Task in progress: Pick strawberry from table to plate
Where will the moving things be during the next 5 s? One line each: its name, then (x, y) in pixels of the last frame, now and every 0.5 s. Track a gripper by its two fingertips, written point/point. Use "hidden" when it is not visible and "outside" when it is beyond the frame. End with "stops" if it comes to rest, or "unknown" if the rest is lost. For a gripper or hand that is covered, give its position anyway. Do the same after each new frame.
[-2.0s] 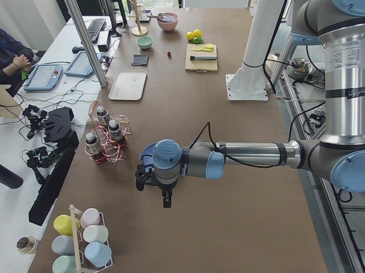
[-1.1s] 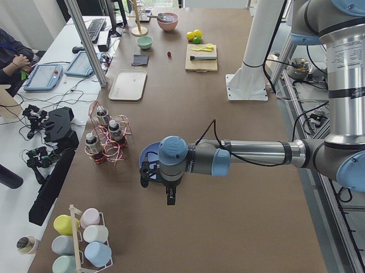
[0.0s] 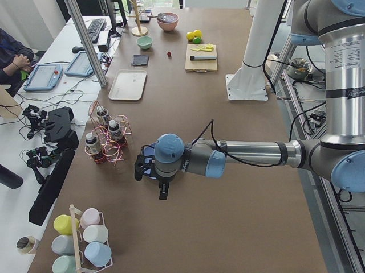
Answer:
blue plate: (160, 160) (160, 160) (160, 160) (160, 160) (160, 160) (160, 160) (160, 159) (162, 151) (166, 128) (170, 100) (171, 90)
robot's left gripper: (163, 195)/(165, 174) (153, 188)/(157, 167) (141, 173)/(147, 153) (137, 176)/(143, 158) (141, 185)/(148, 169) (148, 189)/(153, 174) (152, 185)/(155, 177) (155, 169)/(156, 168) (157, 143)/(157, 142) (166, 115)/(166, 114) (172, 100)/(172, 100)
robot's right gripper: (180, 9)/(180, 4) (180, 9)/(180, 4) (178, 8)/(177, 4) (174, 15)/(173, 10) (172, 20)/(172, 15) stops

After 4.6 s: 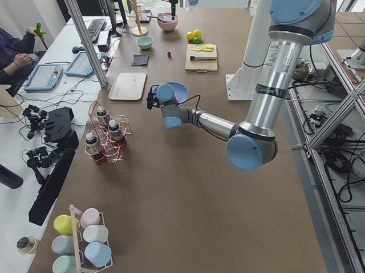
blue plate: (171, 94) (171, 88) (172, 84) stops
robot's left gripper: (168, 110)/(168, 109) (172, 99)/(172, 98) (172, 96)/(172, 96) (171, 97)/(171, 94) (167, 101)/(168, 89) (160, 112)/(161, 98) (151, 130)/(154, 115) (147, 139)/(152, 123) stops
robot's right gripper: (172, 20)/(171, 15) (172, 20)/(171, 15) (172, 20)/(172, 15) (172, 20)/(171, 15) (168, 22)/(167, 17) (165, 34)/(165, 29) (165, 50)/(165, 44) (164, 55)/(164, 50) (165, 56)/(165, 51) (166, 57)/(166, 52) (167, 57)/(167, 53)

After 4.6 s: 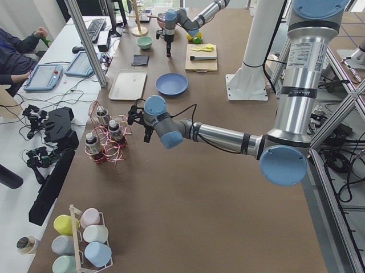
red strawberry: (169, 55) (170, 56) (171, 57) (172, 58) (177, 68) (175, 73) (173, 78) (171, 83) stops
robot's left gripper: (147, 139)/(151, 124) (147, 139)/(152, 124) (148, 140)/(152, 124) (148, 150)/(151, 134) (143, 169)/(149, 151) (146, 178)/(152, 160) (150, 181)/(156, 162) stops
robot's right gripper: (167, 57)/(167, 52) (167, 57)/(167, 54) (168, 54)/(168, 52) (170, 60)/(171, 58) (175, 69)/(176, 67) (176, 81)/(177, 78) (170, 84)/(171, 82) (169, 85)/(170, 82) (170, 86)/(171, 83) (170, 86)/(171, 81) (163, 76)/(165, 69)

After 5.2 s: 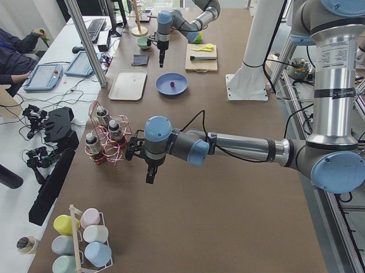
robot's left gripper: (151, 180)/(156, 162) (152, 186)/(157, 166) (152, 187)/(158, 168) (154, 193)/(159, 173) (155, 201)/(160, 181) (159, 201)/(163, 181) (161, 203)/(165, 183) (161, 204)/(165, 183) (162, 205)/(166, 184) stops
robot's right gripper: (160, 68)/(161, 61) (157, 35)/(157, 28) (162, 11)/(160, 5) (169, 7)/(166, 1) (171, 8)/(169, 2) (174, 4)/outside stops

